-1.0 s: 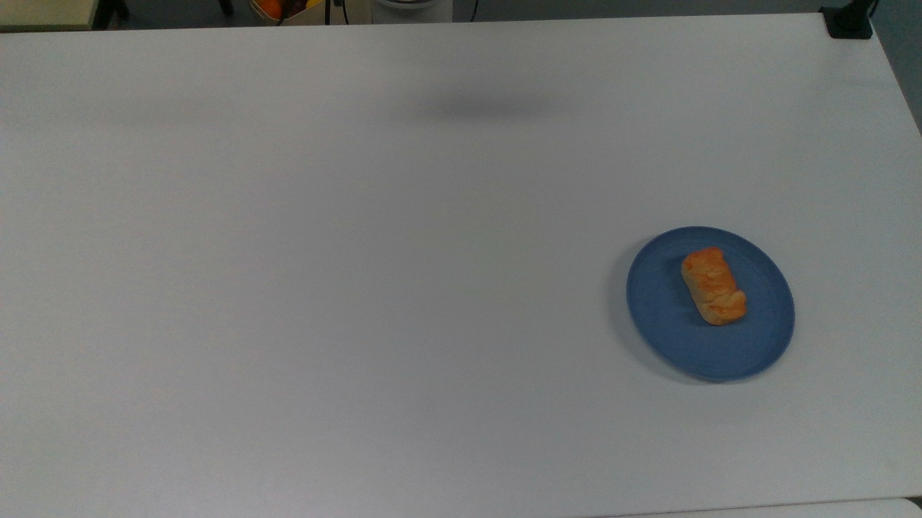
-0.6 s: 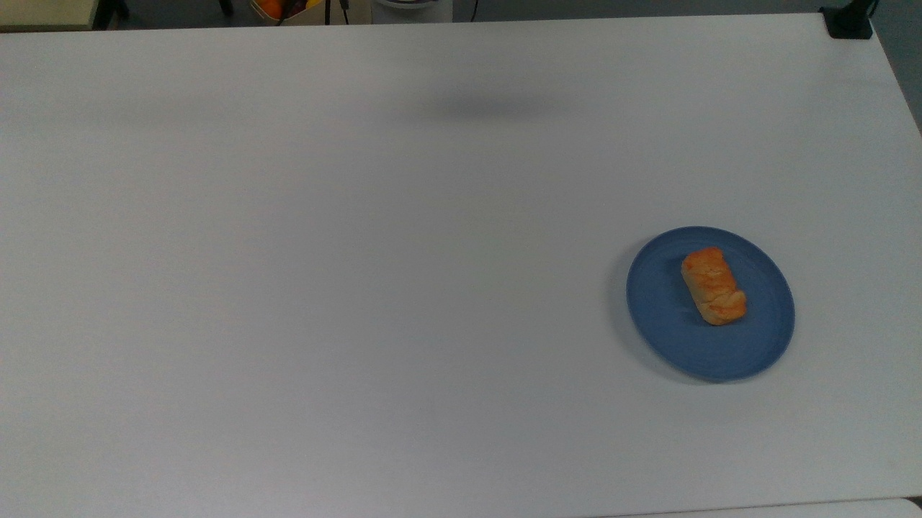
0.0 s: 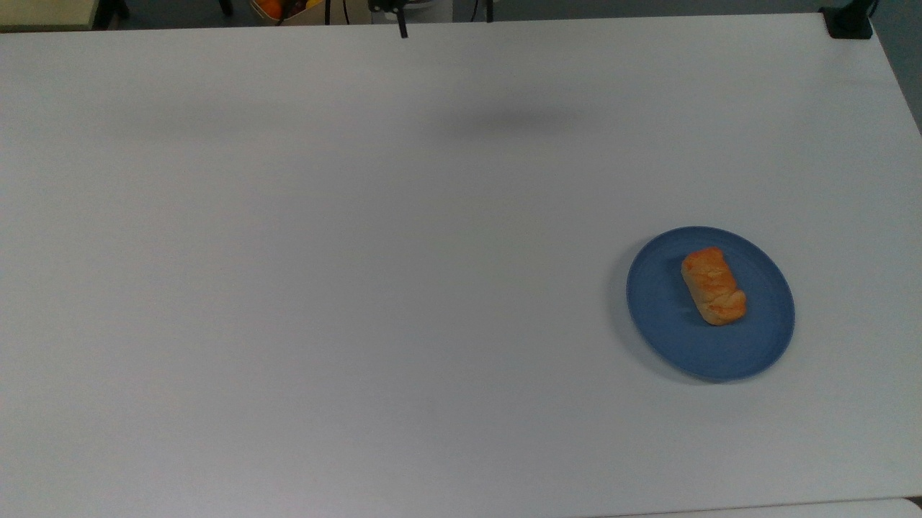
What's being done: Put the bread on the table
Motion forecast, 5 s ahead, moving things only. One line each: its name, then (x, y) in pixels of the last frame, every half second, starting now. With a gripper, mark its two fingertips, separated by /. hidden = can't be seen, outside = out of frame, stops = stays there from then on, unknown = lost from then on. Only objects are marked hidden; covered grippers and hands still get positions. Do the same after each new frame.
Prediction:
golden bread roll: (713, 286) (713, 286) (713, 286) (713, 286) (713, 286) (712, 288) (716, 289) (726, 289) (692, 271) (575, 236) (427, 267)
gripper: (406, 31)/(484, 18) (549, 118)/(620, 96) (657, 202)/(727, 183) (694, 259)/(756, 236) (685, 276)/(741, 254) (682, 283)/(726, 264) (694, 283)/(715, 274) (707, 281)/(728, 273) (682, 259)/(710, 253) (554, 219)/(585, 216) (394, 242)/(423, 241)

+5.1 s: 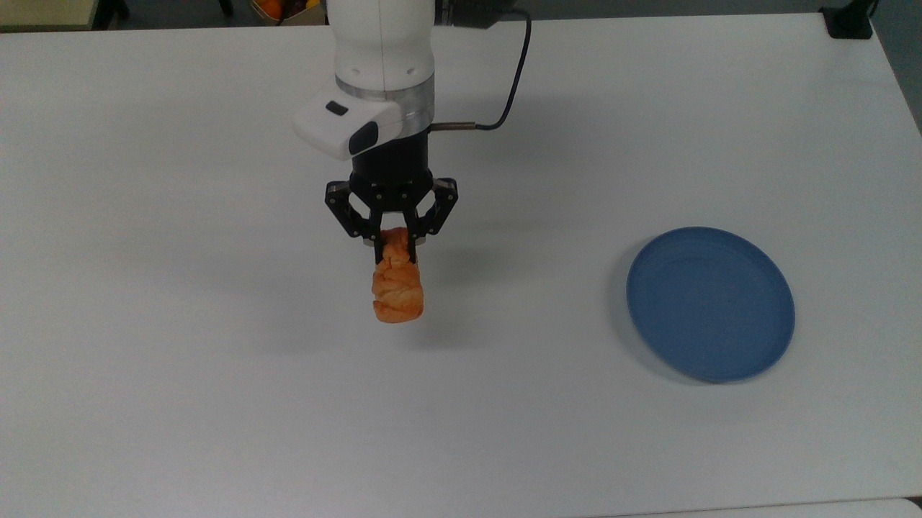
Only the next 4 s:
golden bread roll: (398, 275) (367, 315) (362, 332) stops
gripper: (382, 257)/(410, 257) (352, 300)/(379, 301) (348, 322)/(373, 322) (333, 321)/(378, 321) (314, 296)/(383, 298) (293, 126)/(371, 131) outside outside (351, 12)/(434, 8)

